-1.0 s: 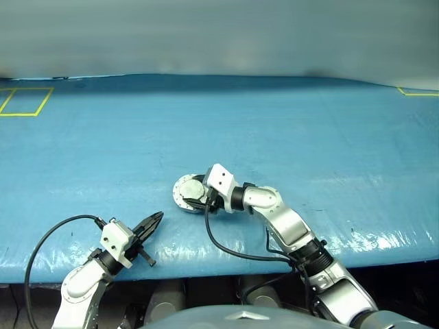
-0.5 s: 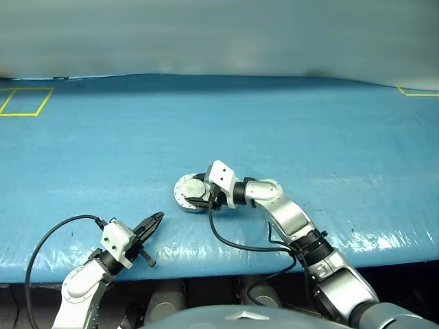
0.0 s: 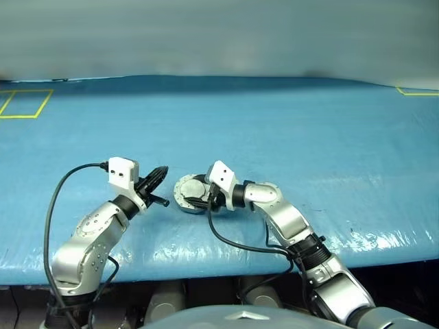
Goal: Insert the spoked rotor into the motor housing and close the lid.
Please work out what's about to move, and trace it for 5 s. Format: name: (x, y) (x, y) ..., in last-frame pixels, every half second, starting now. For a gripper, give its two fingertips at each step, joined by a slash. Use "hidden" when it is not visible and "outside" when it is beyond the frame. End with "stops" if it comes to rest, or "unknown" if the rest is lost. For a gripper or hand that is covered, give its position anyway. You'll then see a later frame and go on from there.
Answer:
round silver lid: (192, 191) (192, 191) (194, 191) (195, 191) (195, 191) (193, 190) (191, 190) (188, 192) (187, 191) (196, 166) (185, 163)
round metal motor housing: (193, 196) (193, 195) (194, 195) (195, 195) (195, 195) (194, 195) (191, 195) (189, 197) (188, 197) (197, 172) (185, 168)
left gripper: (168, 167)/(166, 167) (178, 180)/(176, 180) (183, 183)/(180, 184) (183, 183)/(180, 184) (183, 182)/(180, 184) (181, 183)/(179, 184) (179, 183)/(177, 184) (178, 182)/(176, 184) (178, 175)/(165, 175) (168, 161)/(168, 171) (176, 161)/(177, 180)
right gripper: (184, 199)/(193, 178) (183, 198)/(193, 177) (187, 200)/(198, 178) (203, 207)/(215, 186) (211, 192)/(215, 192) (206, 190)/(209, 196) (201, 189)/(205, 196) (195, 198)/(200, 206) (195, 197)/(199, 205) (203, 173)/(206, 182) (193, 171)/(196, 180)

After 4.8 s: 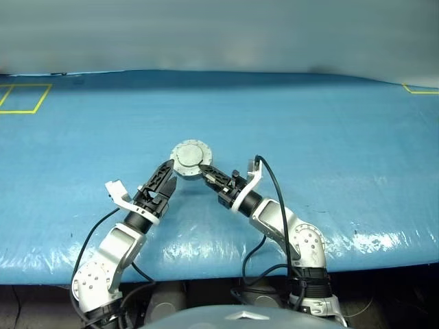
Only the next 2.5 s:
round silver lid: (191, 157) (174, 171) (170, 168) (171, 144) (171, 129) (163, 135)
round metal motor housing: (192, 162) (175, 176) (171, 172) (171, 147) (172, 133) (164, 139)
left gripper: (173, 160)/(176, 177) (180, 162)/(178, 185) (175, 159)/(174, 178) (176, 136)/(175, 151) (177, 124)/(175, 136) (170, 134)/(167, 145)
right gripper: (199, 164)/(202, 174) (183, 180)/(187, 190) (196, 176)/(212, 179) (214, 181)/(238, 176) (223, 187)/(249, 178) (219, 191)/(246, 180)

